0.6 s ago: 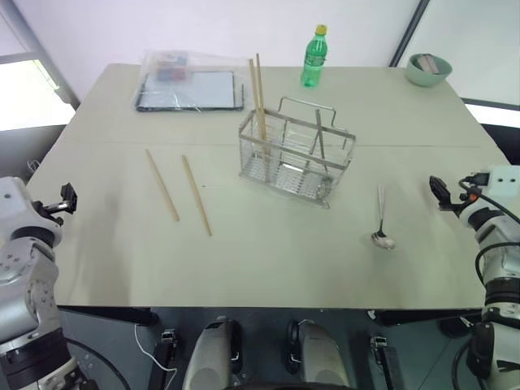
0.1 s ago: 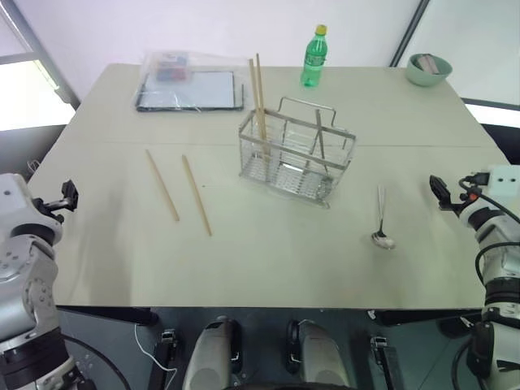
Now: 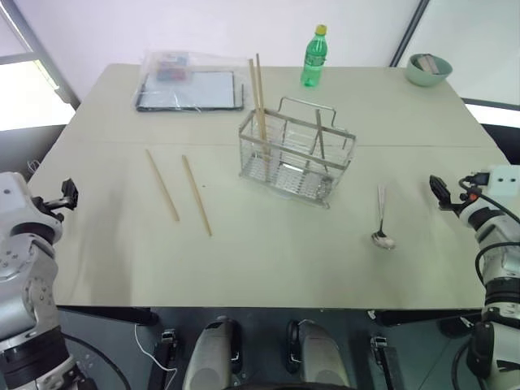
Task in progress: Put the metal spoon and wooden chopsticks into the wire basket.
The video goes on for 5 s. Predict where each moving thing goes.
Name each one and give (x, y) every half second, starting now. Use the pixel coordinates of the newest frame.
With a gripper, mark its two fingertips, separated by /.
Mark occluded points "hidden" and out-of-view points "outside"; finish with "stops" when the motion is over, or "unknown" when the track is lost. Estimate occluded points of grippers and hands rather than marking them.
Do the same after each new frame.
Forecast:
metal spoon: (382, 220) (379, 219) (376, 217) (375, 217) (374, 218) (374, 219) (392, 134) (401, 63) (341, 122) (322, 147) (335, 152)
left gripper: (71, 178)/(35, 198) (139, 157)/(135, 183) (208, 136)/(236, 168) (232, 144)/(257, 181) (246, 148)/(268, 188) (259, 151)/(279, 194) (250, 127)/(273, 168) (243, 104)/(269, 144) (245, 100)/(271, 140) (211, 93)/(228, 118) (155, 127)/(116, 125)
right gripper: (431, 175)/(470, 176) (416, 182)/(439, 163) (401, 188)/(409, 150) (393, 206)/(395, 176) (381, 218)/(386, 198) (369, 229)/(377, 221) (395, 126)/(401, 121) (412, 38)/(419, 31) (341, 103)/(355, 92) (334, 104)/(351, 91) (368, 81)/(381, 68)

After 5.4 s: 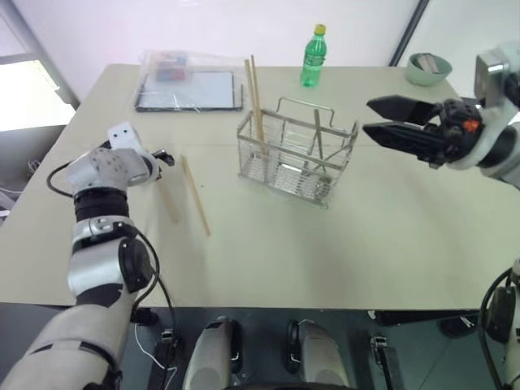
wooden chopstick: (161, 187) (162, 186) (169, 117) (214, 38) (257, 69) (261, 86) (265, 103) (263, 104) (265, 103) (267, 102) (262, 103)
wooden chopstick: (196, 196) (196, 196) (195, 195) (196, 195) hidden hidden (197, 194) (196, 195) (194, 124) (191, 35) (258, 65)
left gripper: (169, 158)/(132, 158) (158, 164)/(145, 165) (150, 158)/(145, 160) outside (244, 31)/(232, 32) (218, 81)/(191, 81) (193, 130)/(150, 130) (201, 168)/(172, 171) (183, 94)/(171, 95) (168, 0)/(162, 0) (260, 16)/(253, 17)
right gripper: (362, 128)/(366, 103) (366, 128)/(371, 103) (367, 127)/(373, 104) (371, 125)/(379, 104) (373, 119)/(384, 101) (367, 115)/(378, 99) (362, 111)/(373, 97) (359, 122)/(369, 106) (365, 119)/(376, 102) (371, 117)/(381, 98) (376, 111)/(387, 95)

